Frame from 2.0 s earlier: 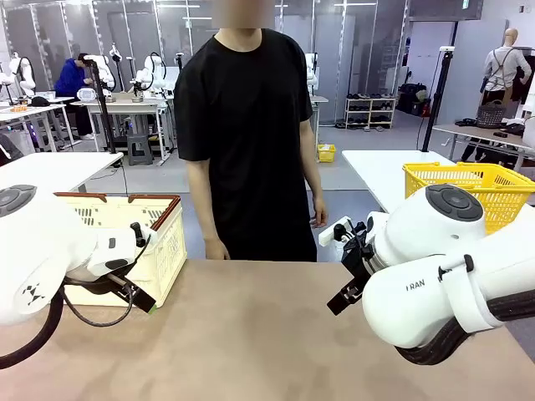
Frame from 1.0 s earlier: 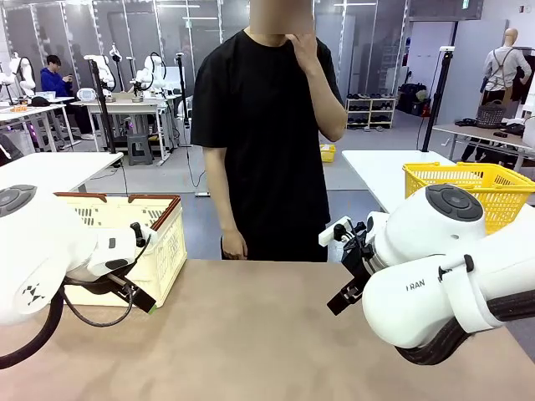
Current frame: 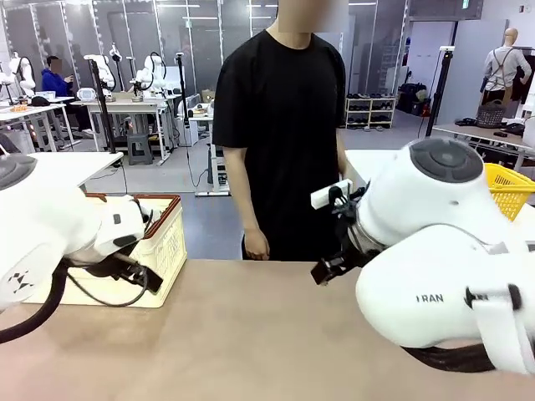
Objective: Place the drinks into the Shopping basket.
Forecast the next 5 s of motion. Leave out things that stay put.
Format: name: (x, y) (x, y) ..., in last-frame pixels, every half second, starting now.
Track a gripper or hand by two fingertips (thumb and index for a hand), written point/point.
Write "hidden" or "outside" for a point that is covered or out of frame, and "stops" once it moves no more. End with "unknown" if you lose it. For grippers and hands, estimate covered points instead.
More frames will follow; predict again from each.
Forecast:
green soda can: hidden hidden hidden hidden hidden hidden (363, 166) (302, 237) (268, 298) (268, 302) (268, 307)
hand on the left: (267, 253)/(263, 260) (308, 247)/(304, 257) (368, 173)/(376, 179) (395, 167)/(404, 173) (422, 162)/(431, 166) (431, 156)/(441, 162) (363, 161)/(373, 179) (300, 219)/(305, 244) (271, 267)/(265, 293) (280, 260)/(275, 275) (289, 252)/(284, 256)
hand on the right: (344, 194)/(348, 202) outside outside outside outside outside (353, 227)/(352, 235) outside outside outside (347, 213)/(347, 221)
robot's left gripper: (156, 290)/(123, 275) (192, 276)/(152, 264) (194, 277)/(154, 264) (183, 276)/(143, 264) (142, 292)/(103, 284) (120, 298)/(82, 294) (117, 293)/(81, 289) (117, 293)/(81, 289) (117, 293)/(81, 289) (117, 293)/(81, 289) (123, 294)/(87, 288)
robot's right gripper: (361, 264)/(322, 280) (351, 246)/(303, 259) (352, 247)/(304, 260) (358, 257)/(313, 270) (398, 274)/(355, 281) (410, 292)/(367, 294) stops

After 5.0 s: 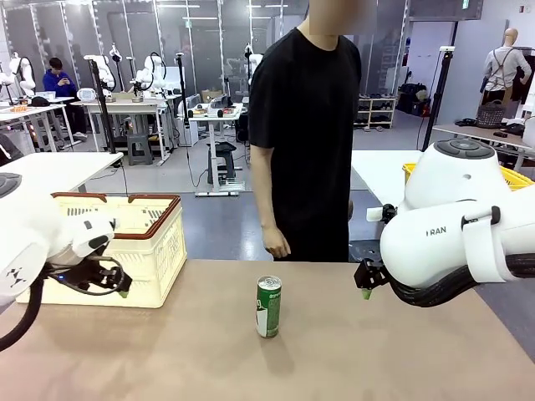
green soda can: hidden hidden hidden hidden hidden hidden hidden (338, 167) (308, 167) (292, 170) hidden
hand on the left: (289, 252)/(284, 256) (306, 251)/(295, 257) (398, 184)/(399, 193) (413, 167)/(415, 176) (427, 150)/(432, 159) (419, 144)/(424, 154) (375, 153)/(382, 167) (336, 158)/(342, 174) (305, 158)/(309, 173) (284, 163)/(289, 177) (269, 166)/(275, 181)
hand on the right: (347, 213)/(347, 221) outside outside outside outside outside outside (343, 157)/(344, 174) (310, 154)/(313, 173) (296, 154)/(300, 173) (289, 159)/(293, 176)
robot's left gripper: (123, 294)/(87, 288) (173, 290)/(136, 280) (231, 255)/(193, 247) (239, 254)/(201, 245) (242, 254)/(204, 245) (280, 262)/(240, 257) (297, 266)/(256, 261) (301, 270)/(259, 264) (294, 277)/(254, 270) (290, 286)/(251, 279) (288, 291)/(250, 285)

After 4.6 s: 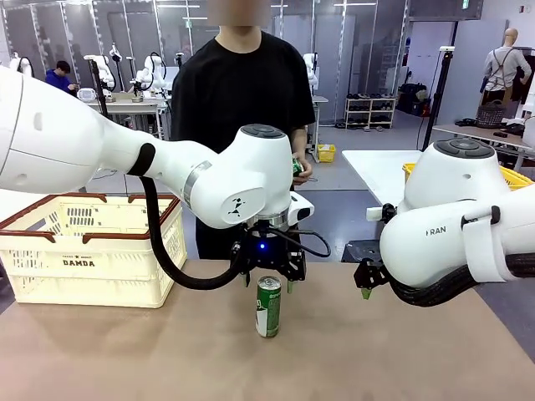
green soda can: (268, 307) (268, 307) (268, 307) (268, 307) (270, 305) (276, 294) (281, 261) (285, 235) (279, 235) (255, 226) (166, 199)
green soda can: (289, 170) hidden hidden hidden (288, 173) hidden hidden hidden hidden (276, 175) (278, 175)
hand on the left: (281, 164)/(286, 178) (266, 167)/(273, 181) (264, 167)/(271, 182) (271, 167)/(277, 182) (279, 167)/(285, 182) (276, 168)/(282, 184) (273, 168)/(279, 184) stops
robot's left gripper: (290, 287)/(251, 281) (289, 291)/(250, 285) (289, 291)/(252, 285) (283, 294)/(260, 290) (276, 296)/(266, 294) (292, 283)/(268, 280) (301, 234)/(274, 228) (301, 223)/(274, 216) (302, 226)/(274, 218) (268, 213)/(242, 208) (180, 186)/(154, 185)

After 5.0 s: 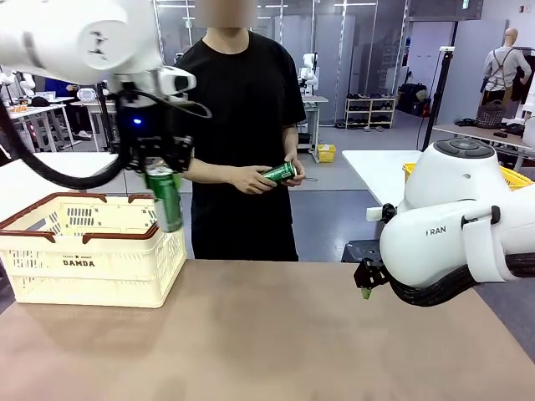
green soda can: (166, 199) (98, 186) (89, 192) (85, 197) (90, 199) (97, 207) (101, 224) (105, 241) (108, 251) (109, 258) (110, 261)
robot's left gripper: (180, 186)/(154, 185) (110, 173)/(83, 175) (93, 180)/(67, 184) (94, 182)/(68, 186) (99, 188)/(74, 191) (106, 193)/(83, 194) (106, 218)/(83, 219) (114, 232)/(93, 234) (119, 237)/(98, 238) (121, 245)/(101, 246) (123, 248)/(97, 249)

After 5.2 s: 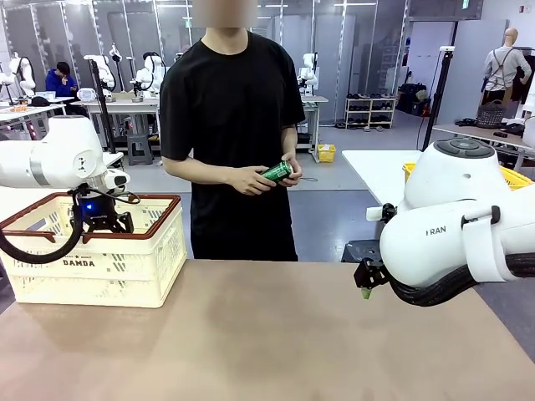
green soda can: (275, 174) (275, 174) (274, 174) (274, 174) (275, 173) (275, 174) (280, 177) (283, 189) (285, 202) (289, 258) (286, 301)
hand on the left: (268, 168)/(276, 184) (268, 168)/(276, 185) (267, 168)/(275, 185) (267, 168)/(275, 185) (267, 167)/(276, 184) (267, 172)/(277, 186) (273, 174)/(285, 183) (276, 185)/(288, 192) (277, 197)/(289, 205) (278, 243)/(289, 264) (280, 278)/(282, 308)
hand on the right: (283, 157)/(289, 176) (282, 157)/(289, 176) (282, 157)/(289, 176) (282, 157)/(289, 176) (282, 157)/(289, 176) (277, 158)/(287, 173) (279, 158)/(291, 172) (291, 180)/(300, 190) (305, 207)/(311, 214) outside (309, 206)/(311, 211)
robot's left gripper: (124, 247)/(95, 248) (125, 241)/(92, 242) (125, 242)/(92, 244) (125, 242)/(92, 244) (126, 237)/(93, 237) (123, 216)/(89, 214) (125, 204)/(92, 196) (106, 263)/(84, 244) (98, 276)/(75, 257) stops

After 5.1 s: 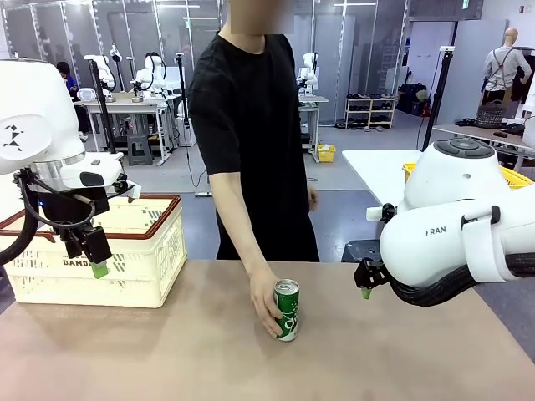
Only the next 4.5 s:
blue and white drink can: hidden hidden hidden hidden (421, 147) (371, 159) (356, 194) (363, 260) (367, 312) (367, 312)
hand on the left: (281, 285)/(281, 317) (297, 256)/(284, 264) (307, 228)/(306, 235) (335, 209)/(335, 211) (387, 161)/(398, 154) (366, 155)/(378, 157) (350, 192)/(358, 200) (354, 249)/(358, 268) (361, 292)/(357, 317) (361, 292)/(357, 317)
hand on the right: (309, 206)/(311, 211) (382, 156)/(391, 158) (428, 160)/(439, 162) outside (414, 136)/(433, 133) (373, 141)/(387, 153) (360, 166)/(365, 176) (357, 195)/(360, 201) (359, 204)/(363, 210) (356, 204)/(361, 210)
robot's left gripper: (100, 275)/(78, 256) (100, 275)/(78, 256) (126, 273)/(101, 254) (232, 264)/(202, 246) (286, 258)/(255, 243) (301, 262)/(270, 247) (301, 262)/(270, 247) (302, 276)/(271, 260) (305, 293)/(276, 277) (301, 305)/(272, 289)

